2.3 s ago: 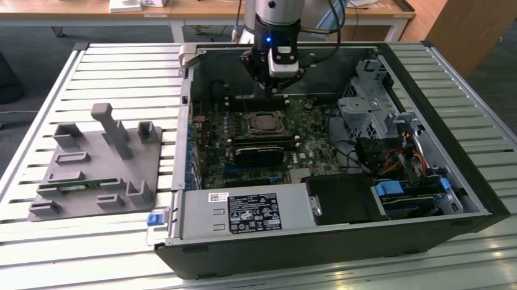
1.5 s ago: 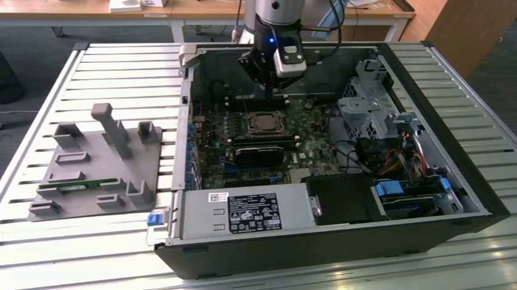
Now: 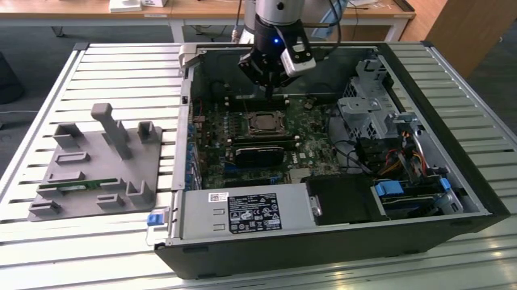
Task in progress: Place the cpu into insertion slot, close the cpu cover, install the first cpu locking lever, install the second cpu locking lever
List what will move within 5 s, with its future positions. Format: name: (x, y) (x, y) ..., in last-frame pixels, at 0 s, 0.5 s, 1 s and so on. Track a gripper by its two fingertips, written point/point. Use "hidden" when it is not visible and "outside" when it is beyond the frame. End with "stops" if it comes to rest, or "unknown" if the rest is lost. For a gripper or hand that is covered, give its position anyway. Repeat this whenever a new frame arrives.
gripper: (268, 103)/(267, 103) (267, 103)/(267, 103) (264, 103)/(264, 103) (264, 104)/(264, 104) (263, 104)/(262, 104) (258, 104)/(257, 104) (253, 105)/(252, 105) (247, 105)/(247, 105) (242, 105)/(242, 105) (237, 105)/(237, 105) (236, 105)/(236, 105)

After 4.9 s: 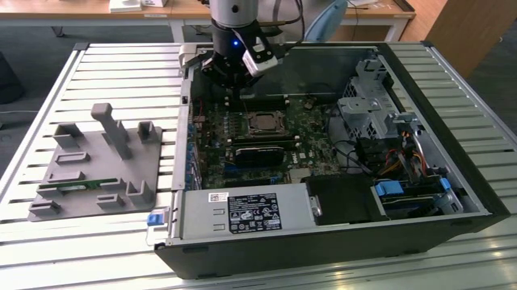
metal cpu locking lever: (245, 104) (245, 104) (245, 104) (245, 104) (248, 104) (251, 104) (253, 104) stops
gripper: (236, 105)/(236, 105) (236, 104)/(235, 104) (235, 102)/(235, 102) (235, 101)/(235, 101) (238, 101)/(237, 101) (242, 101)/(242, 101) (248, 101)/(247, 101) (252, 102)/(252, 102) stops

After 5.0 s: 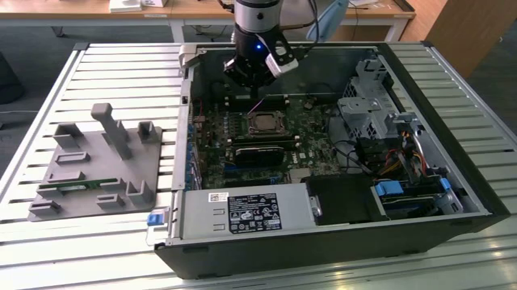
gripper: (253, 102)/(253, 102) (254, 103)/(254, 103) (257, 103)/(256, 103) (258, 103)/(258, 103) (260, 103)/(259, 103) (262, 103)/(261, 103) (264, 104)/(264, 104) (266, 106)/(265, 106) (266, 108)/(266, 108) stops

